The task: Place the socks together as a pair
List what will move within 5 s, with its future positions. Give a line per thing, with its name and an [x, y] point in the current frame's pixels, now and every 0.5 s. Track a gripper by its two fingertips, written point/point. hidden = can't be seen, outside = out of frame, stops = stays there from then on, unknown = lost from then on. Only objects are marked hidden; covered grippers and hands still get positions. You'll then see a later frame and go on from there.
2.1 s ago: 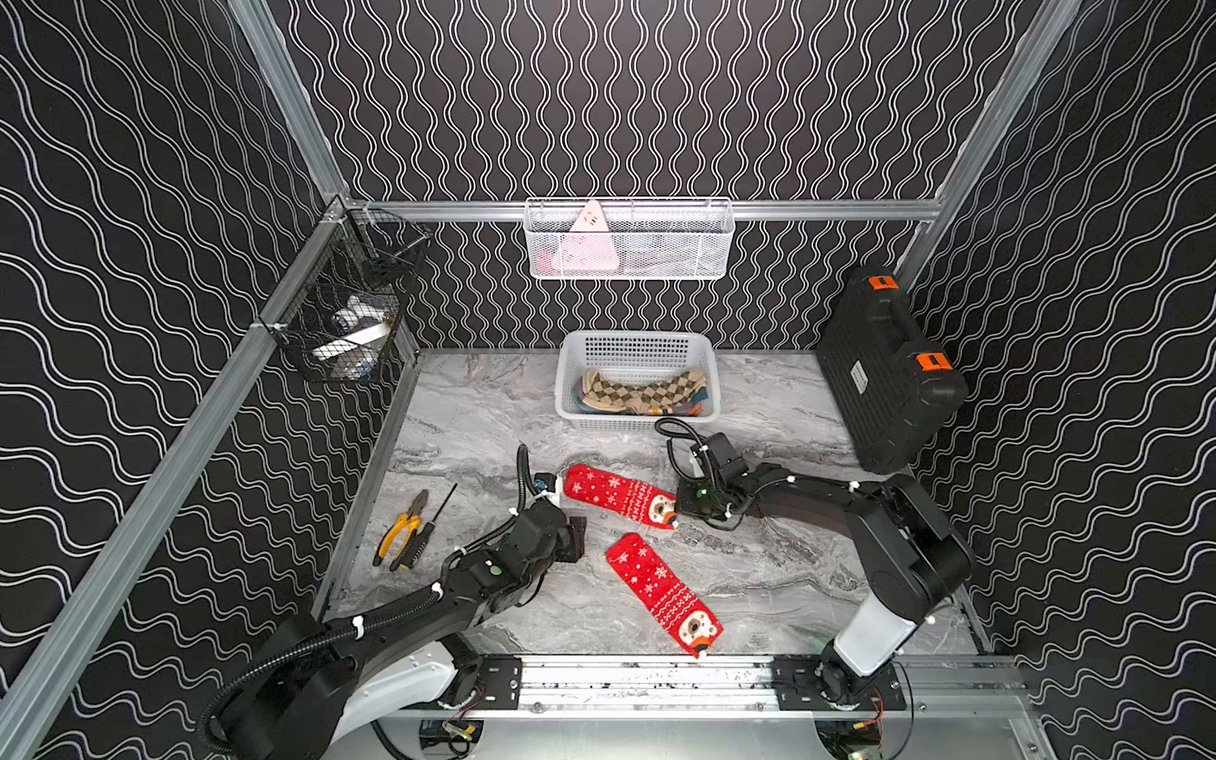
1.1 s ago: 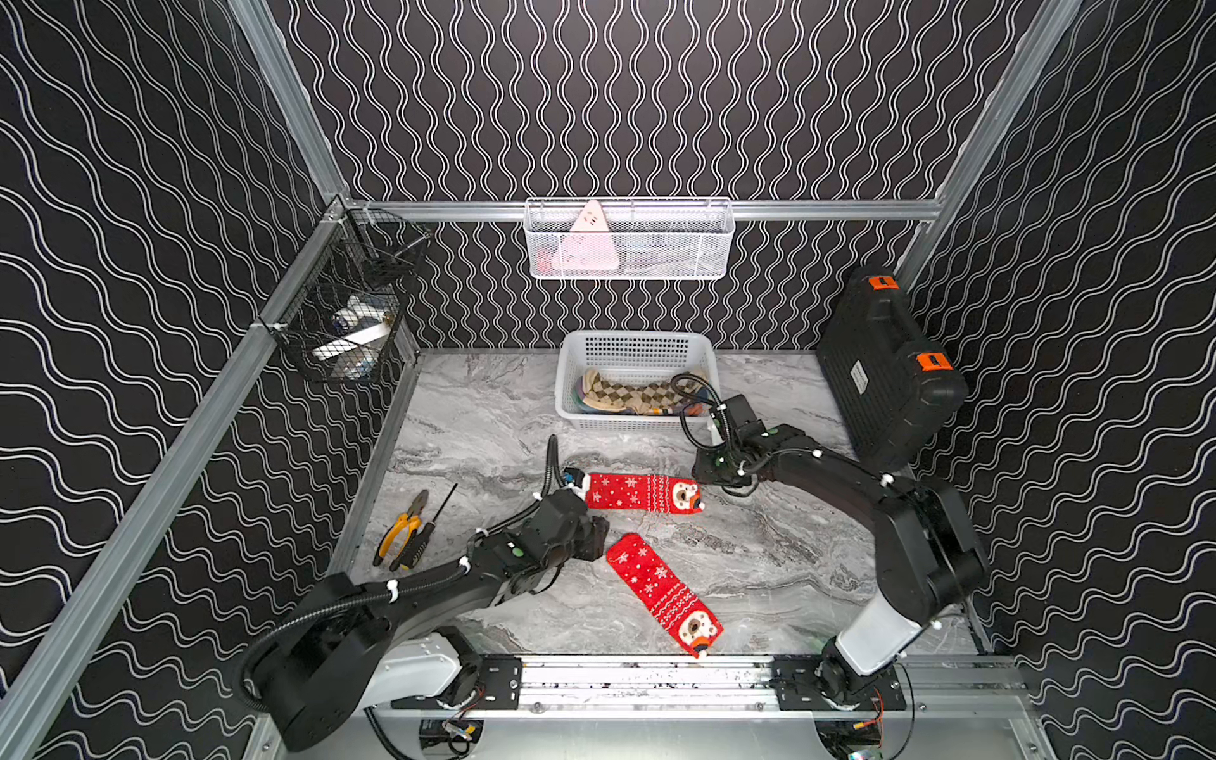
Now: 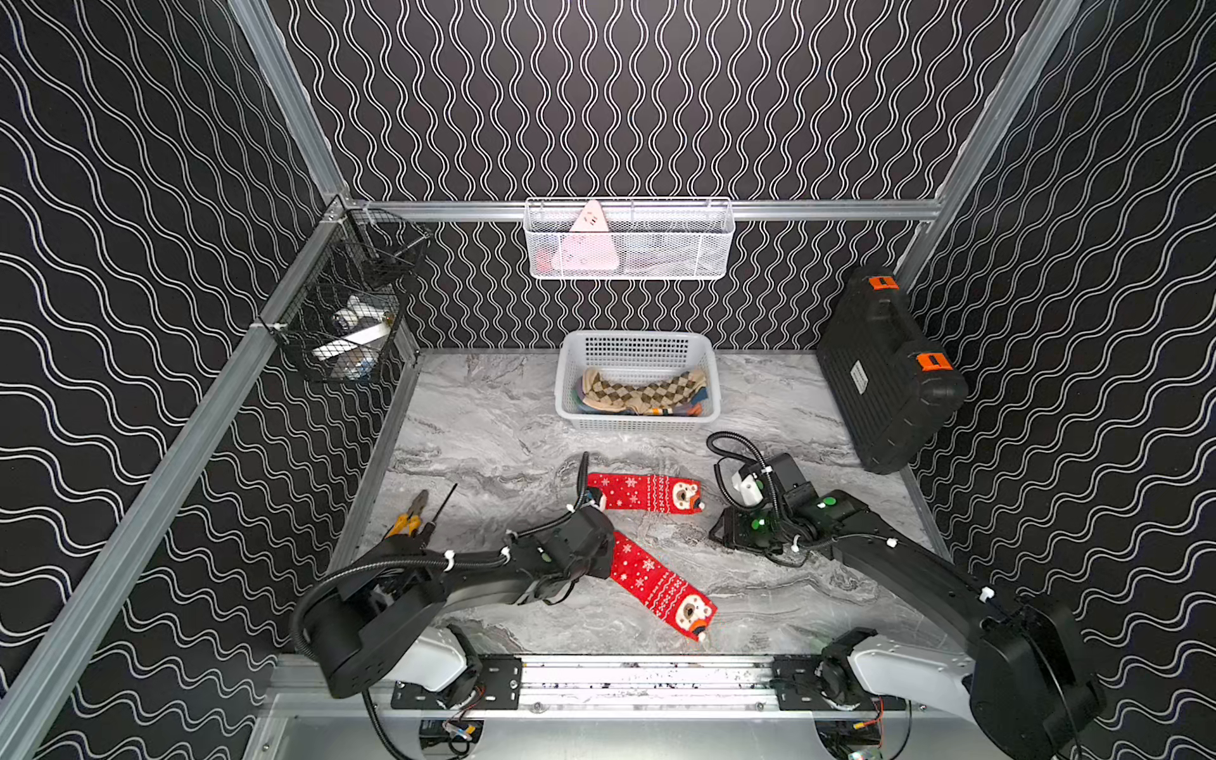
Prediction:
red Christmas sock: [656, 581] [629, 568] [629, 568] [636, 546] [640, 537] [642, 536] [642, 536] [642, 536] [641, 524] [650, 492] [648, 488]
robot's left gripper: [602, 544]/[604, 545] [566, 545]/[572, 544] [559, 535]/[585, 531] [556, 535]/[583, 535] [555, 531]/[582, 532] [556, 532]/[583, 533] [567, 529]/[591, 530] [582, 524]/[590, 524] [589, 522]/[591, 522] [602, 481]/[603, 481] [598, 475]/[600, 475]
robot's right gripper: [710, 536]/[729, 540] [692, 549]/[710, 552] [677, 574]/[687, 575] [695, 541]/[696, 541] [689, 528]/[690, 528] [694, 529]/[715, 527] [705, 547]/[726, 551] [696, 545]/[712, 549] [694, 527]/[694, 527] [706, 490]/[706, 490] [706, 488]/[706, 488]

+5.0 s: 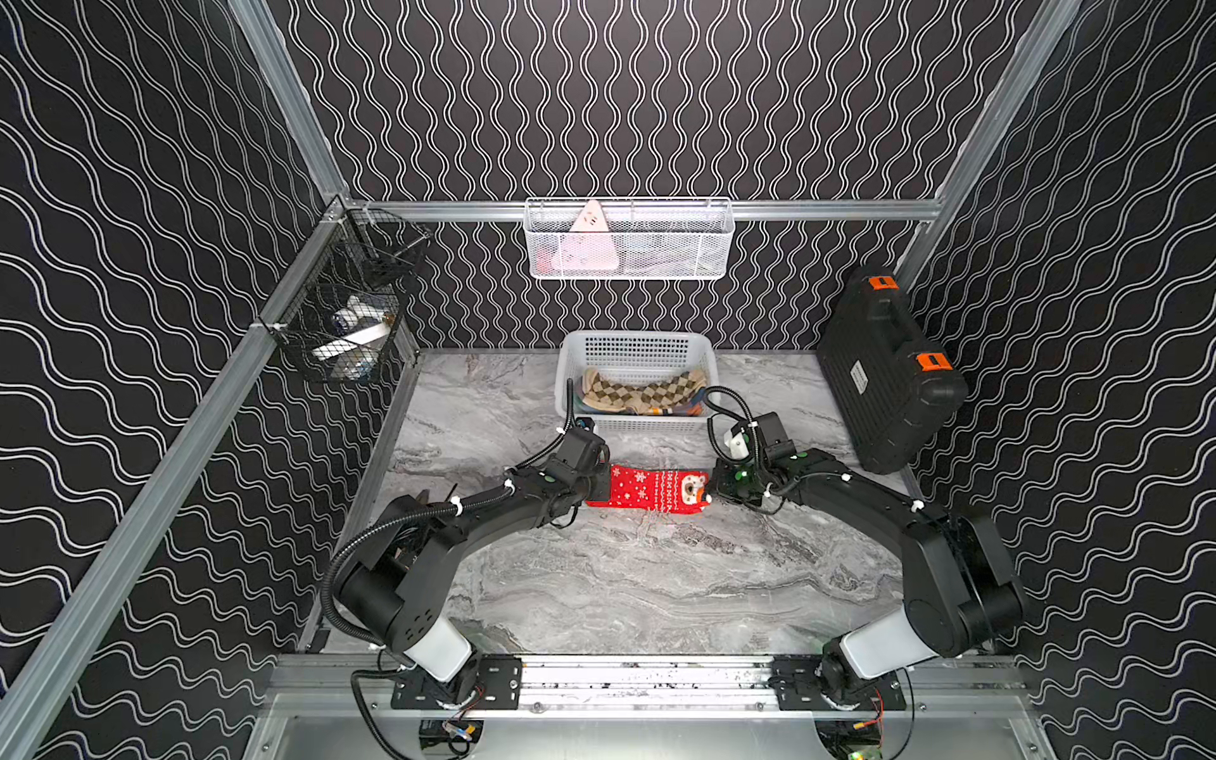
red Christmas sock: [642, 492] [642, 492] [642, 492] [642, 492] [642, 492] [642, 492] [640, 492] [642, 466] [652, 386] [646, 386] [641, 389]
red Christmas sock: [648, 488] [646, 488] [644, 491] [642, 492] [642, 492] [642, 492] [640, 490] [642, 462] [652, 384] [646, 382] [641, 387]
robot's left gripper: [598, 475]/[600, 475] [594, 473]/[596, 473] [592, 482]/[593, 482] [581, 486]/[593, 487] [567, 491]/[595, 491] [577, 489]/[594, 489] [588, 493]/[589, 493] [598, 458]/[600, 458] [606, 375]/[608, 375] [596, 376]/[598, 376] [583, 382]/[606, 381]
robot's right gripper: [706, 488]/[706, 488] [703, 493]/[703, 493] [702, 494]/[702, 494] [697, 492]/[709, 496] [701, 490]/[717, 496] [691, 493]/[705, 501] [691, 493]/[691, 493] [697, 455]/[697, 455] [703, 378]/[704, 378] [697, 381]/[697, 381] [687, 376]/[698, 382]

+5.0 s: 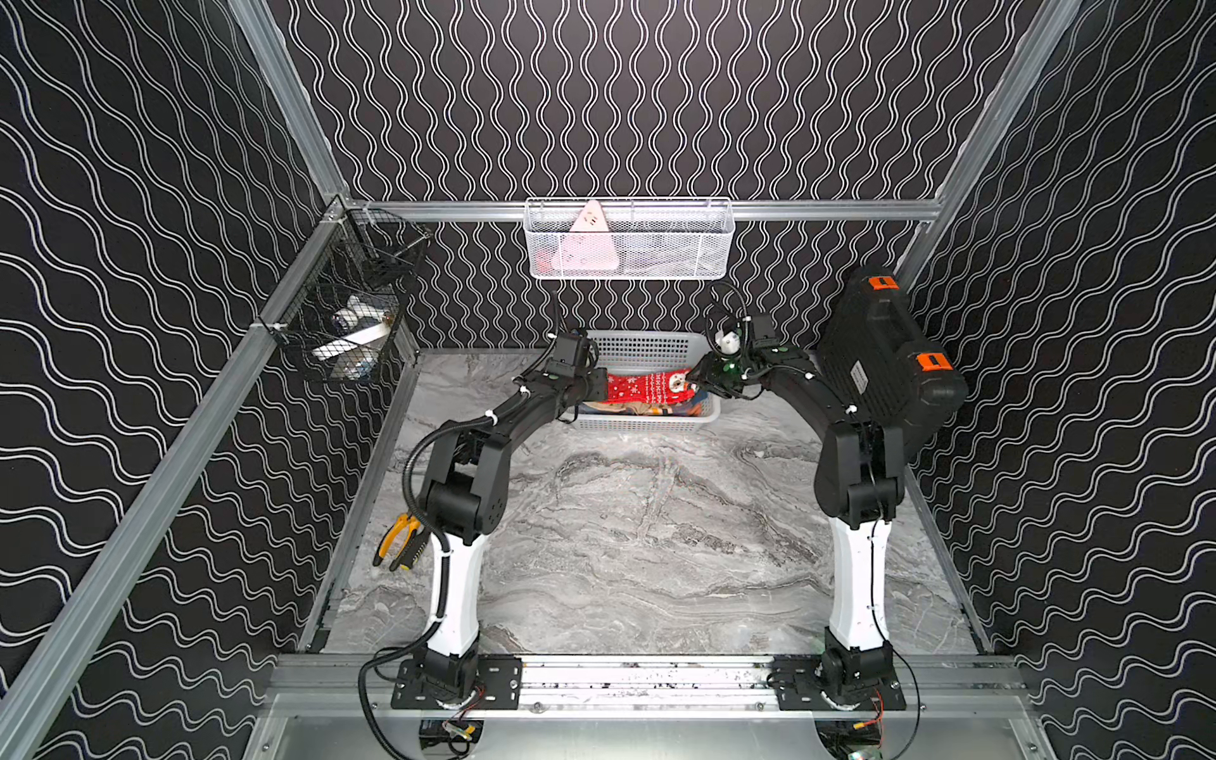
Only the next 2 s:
robot's left gripper: [582, 381]/[605, 380] [505, 406]/[537, 404] [466, 472]/[499, 469] [469, 460]/[514, 458] [487, 451]/[531, 455]
robot's right gripper: [687, 375]/[700, 382] [745, 401]/[789, 410] [784, 453]/[832, 462] stops

